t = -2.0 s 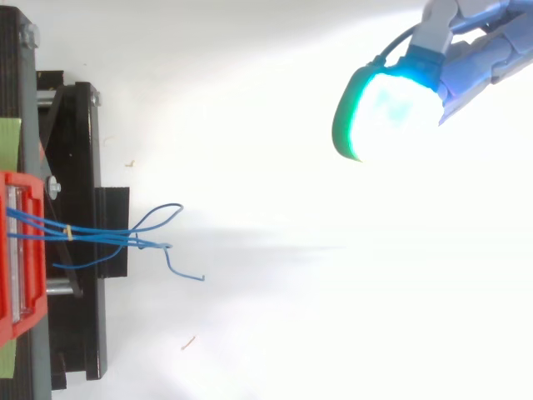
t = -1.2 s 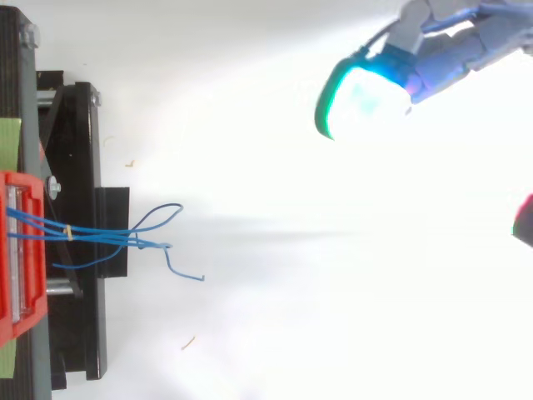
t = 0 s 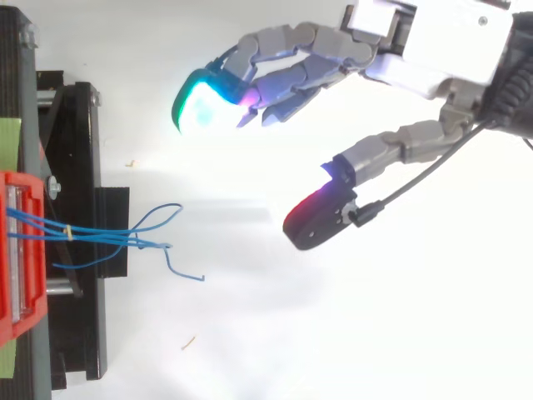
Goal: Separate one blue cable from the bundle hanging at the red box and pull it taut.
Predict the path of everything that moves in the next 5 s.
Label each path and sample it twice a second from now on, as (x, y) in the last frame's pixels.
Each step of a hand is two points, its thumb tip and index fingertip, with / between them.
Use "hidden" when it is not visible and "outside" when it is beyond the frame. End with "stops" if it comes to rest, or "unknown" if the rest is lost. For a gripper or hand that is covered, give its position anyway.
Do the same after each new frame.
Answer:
blue cable: (112, 231) (112, 231) (112, 231) (113, 232) (115, 236) (117, 241) (121, 239) (121, 232) (128, 236) (134, 235) (136, 230)
blue cable: (100, 238) (100, 238) (100, 238) (100, 238) (101, 242) (101, 246) (103, 246) (103, 241) (107, 243) (110, 242) (111, 238)
blue cable: (115, 241) (115, 241) (115, 241) (115, 241) (116, 243) (118, 244) (121, 242) (122, 235) (130, 240) (137, 239) (146, 234)
small yellow band: (69, 233) (69, 233) (69, 233) (69, 233) (69, 234) (69, 235) (71, 234) (77, 229) (88, 234) (91, 234) (94, 231)
five-fingered robot hand: (287, 235)/(189, 135) (219, 264)/(133, 183) (196, 267)/(118, 206) (176, 271)/(106, 228) (172, 283)/(104, 249) (167, 295)/(102, 270) (157, 295)/(101, 277) (147, 289)/(105, 273) (152, 291)/(124, 276) (160, 291)/(132, 276) (157, 282)/(134, 272)

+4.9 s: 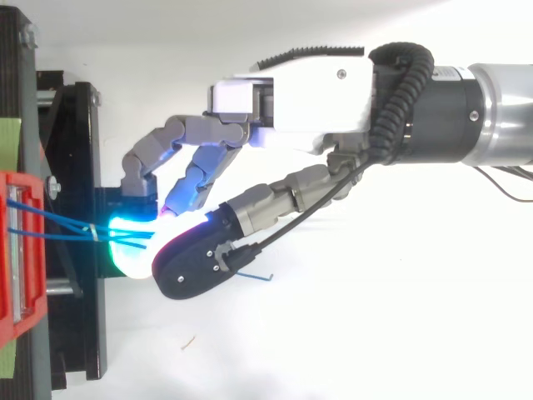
blue cable: (135, 233) (139, 222) (143, 211) (146, 203) (146, 196) (144, 194) (144, 198) (145, 202) stops
blue cable: (111, 240) (112, 230) (113, 221) (113, 215) (112, 211) (112, 209) (112, 217) (109, 227) (104, 236) (101, 235) (100, 232)
blue cable: (145, 237) (148, 225) (151, 216) (152, 208) (151, 201) (149, 200) (149, 205) (151, 208) (153, 210) (151, 211) (152, 216)
small yellow band: (93, 233) (98, 223) (108, 216) (112, 210) (109, 204) (105, 202) (105, 205) (105, 207) (105, 208) (107, 208) (114, 217)
five-fingered robot hand: (155, 281)/(133, 274) (166, 286)/(138, 264) (157, 268)/(148, 254) (163, 268)/(153, 246) (160, 260)/(149, 238) (146, 244)/(143, 234) (147, 252)/(142, 240) (146, 254)/(142, 244) (139, 242)/(140, 244) (140, 242)/(138, 242) (148, 255)/(139, 242)

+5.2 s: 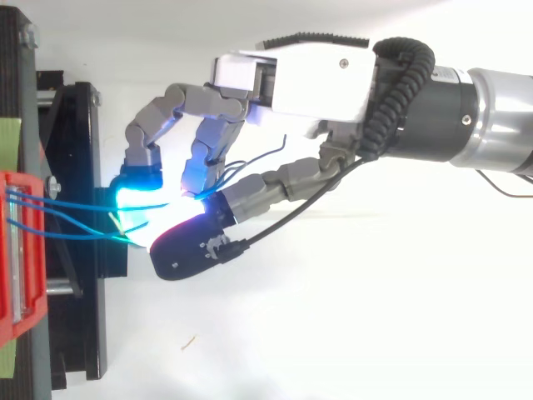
blue cable: (154, 219) (153, 218) (152, 219) (151, 233) (152, 251) (150, 237) (145, 228) (143, 230) (135, 238) (122, 249) (107, 264)
small yellow band: (117, 223) (119, 221) (122, 223) (129, 234) (138, 247) (136, 240) (135, 233) (136, 234) (135, 238) (134, 246) (132, 258)
five-fingered robot hand: (152, 262)/(140, 244) (145, 248)/(141, 243) (142, 243)/(143, 243) (150, 256)/(145, 244) (171, 279)/(148, 244) (162, 264)/(146, 243) (165, 266)/(146, 241) (159, 258)/(145, 241) (157, 258)/(145, 240) (165, 271)/(146, 238) (145, 239)/(143, 237)

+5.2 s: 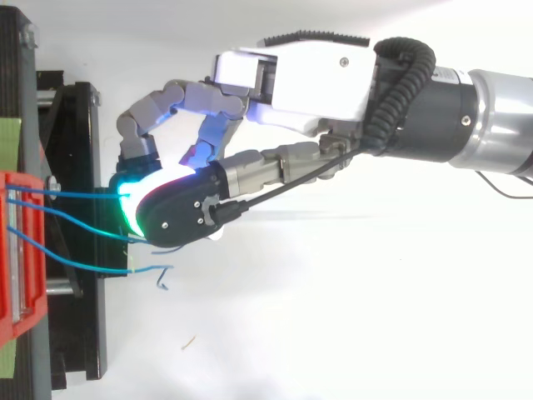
blue cable: (145, 196) (145, 199) (145, 196) (145, 189) (143, 189) (148, 189) (154, 189) (156, 188) (154, 185) stops
five-fingered robot hand: (137, 227)/(142, 237) (142, 236)/(143, 239) (145, 228)/(145, 233) (145, 197)/(145, 213) (140, 188)/(142, 202) (144, 216)/(141, 214) (148, 243)/(140, 225) (149, 255)/(138, 226) (147, 243)/(135, 212) (145, 230)/(132, 198) (143, 224)/(131, 192)

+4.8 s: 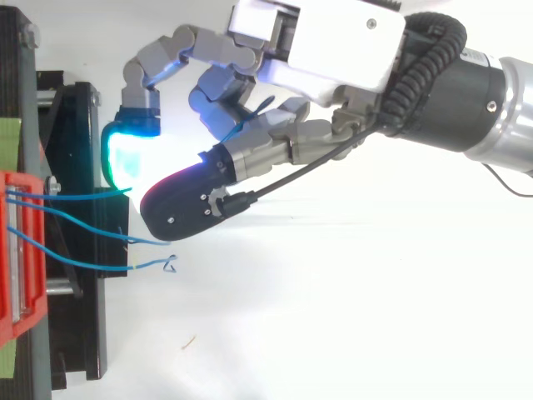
blue cable: (152, 181) (153, 185) (154, 189) (155, 194) (158, 201) (162, 207) (171, 207) (181, 206) (188, 205) stops
five-fingered robot hand: (143, 223)/(131, 190) (142, 226)/(131, 196) (141, 229)/(131, 202) (144, 232)/(135, 208) (153, 235)/(145, 215) (165, 237)/(158, 219) (190, 233)/(183, 215) (214, 228)/(207, 211) (234, 225)/(227, 209) stops

